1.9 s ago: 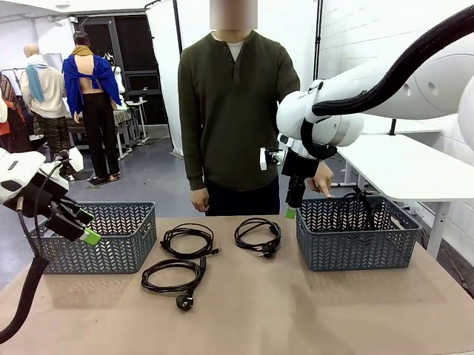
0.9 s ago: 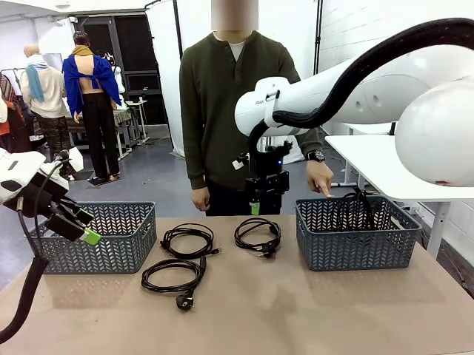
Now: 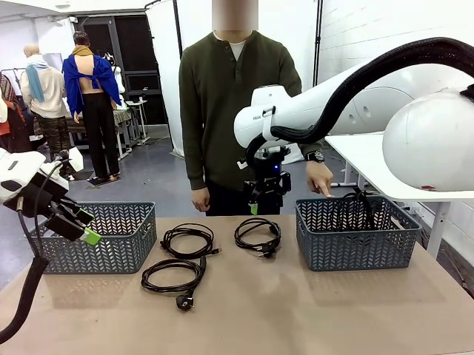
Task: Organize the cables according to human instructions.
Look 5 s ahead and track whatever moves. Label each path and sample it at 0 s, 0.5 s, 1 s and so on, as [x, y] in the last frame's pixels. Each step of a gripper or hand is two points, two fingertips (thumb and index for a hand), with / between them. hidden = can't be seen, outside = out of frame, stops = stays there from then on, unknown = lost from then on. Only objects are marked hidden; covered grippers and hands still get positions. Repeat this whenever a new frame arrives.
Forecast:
robot's right gripper: [279, 207]/[255, 214] [279, 206]/[255, 214] [279, 211]/[252, 216] [289, 220]/[260, 223] [290, 229]/[261, 231] [289, 234]/[261, 236] [286, 234]/[259, 236] [285, 236]/[258, 237] [285, 237]/[258, 238] [285, 239]/[259, 241] [283, 241]/[259, 243]

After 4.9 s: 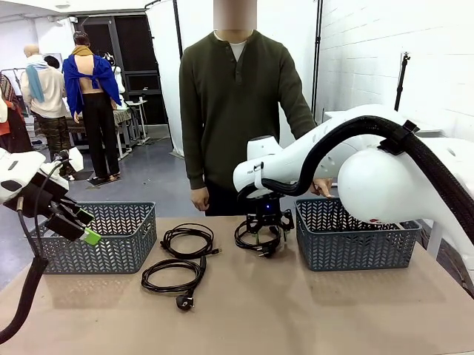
coiled black power cable: [258, 237] [253, 237] [248, 238] [247, 231] [245, 222] [254, 214] [268, 210] [272, 210] [282, 204] [307, 194] [329, 195]
hand on the right: [316, 190]/[330, 197] [316, 190]/[330, 197] [316, 190]/[330, 197] [316, 190]/[330, 197] [317, 190]/[330, 197] [307, 191]/[317, 197] [292, 194]/[297, 199] [284, 198]/[286, 202] stops
robot's right gripper: [284, 241]/[258, 242] [276, 242]/[263, 243] [269, 242]/[264, 242] [272, 234]/[267, 234] [264, 218]/[259, 218] [267, 204]/[263, 205] [276, 192]/[275, 194] [277, 195]/[276, 197] [283, 191]/[282, 193] [310, 176]/[309, 178] [329, 179]/[329, 181]

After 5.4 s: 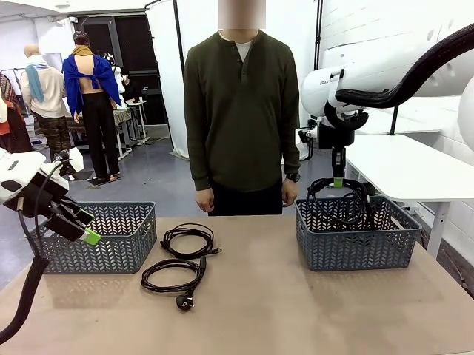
coiled black power cable: [337, 201] [337, 202] [336, 204] [336, 205] [337, 208] [337, 216] [341, 244] stops
robot's right gripper: [338, 185]/[338, 187] [339, 187]/[339, 189] [338, 187]/[338, 190] [336, 189]/[335, 192] [337, 192]/[337, 194] [337, 195]/[337, 198] [340, 187]/[338, 196] [338, 181]/[336, 192] [338, 181]/[336, 192] [332, 172]/[325, 183] [324, 173]/[314, 186]

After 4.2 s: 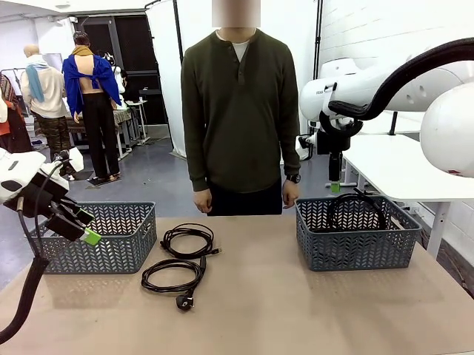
hand on the left: [210, 206]/[207, 211] [210, 207]/[207, 212] [210, 208]/[207, 212] [210, 209]/[207, 213] [210, 208]/[207, 212] [208, 206]/[206, 210] [179, 204]/[171, 213] [138, 190]/[124, 197] [140, 191]/[124, 199] stops
hand on the right: [284, 203]/[287, 208] [285, 205]/[287, 209] [285, 206]/[288, 211] [285, 207]/[288, 212] [285, 206]/[287, 211] [281, 204]/[283, 210] [282, 204]/[283, 210] [287, 204]/[289, 209] [298, 201]/[300, 207] [305, 200]/[307, 206] [301, 203]/[304, 208]
robot's right gripper: [337, 179]/[334, 191] [328, 169]/[320, 180] [321, 181]/[310, 196] [309, 207]/[302, 222] stops

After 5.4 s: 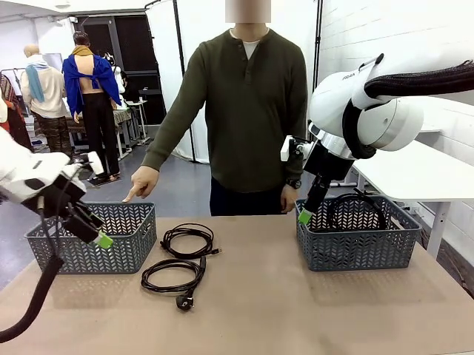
robot's left gripper: [109, 244]/[102, 226] [146, 246]/[136, 232] [169, 252]/[156, 238] [172, 253]/[158, 239] [177, 256]/[161, 243] [194, 264]/[171, 255] [207, 267]/[182, 259] [208, 276]/[183, 269] [210, 279]/[185, 272] [210, 280]/[185, 271] [210, 283]/[186, 274]

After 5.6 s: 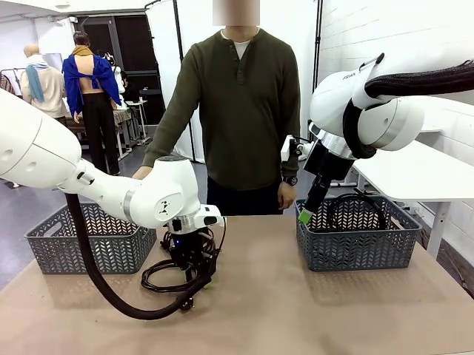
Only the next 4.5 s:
coiled black power cable: [176, 280] [178, 278] [179, 278] [173, 259] [160, 229] [130, 207] [118, 205] [120, 207] [107, 205] [87, 204]
hand on the left: [138, 194]/[123, 202] [139, 193]/[124, 201] [141, 194]/[127, 202] [163, 196]/[154, 202] [191, 199]/[186, 204] [205, 202]/[203, 207] [205, 202]/[203, 207] [206, 202]/[203, 206] [207, 200]/[204, 204] [207, 190]/[204, 192]
robot's left gripper: [206, 286]/[190, 280] [200, 284]/[195, 282] [202, 284]/[198, 283] [198, 268]/[193, 266] [179, 236]/[177, 233] [135, 212]/[136, 210] [124, 210]/[126, 207] [127, 212]/[129, 209] [112, 210]/[114, 207] [88, 211]/[90, 208]

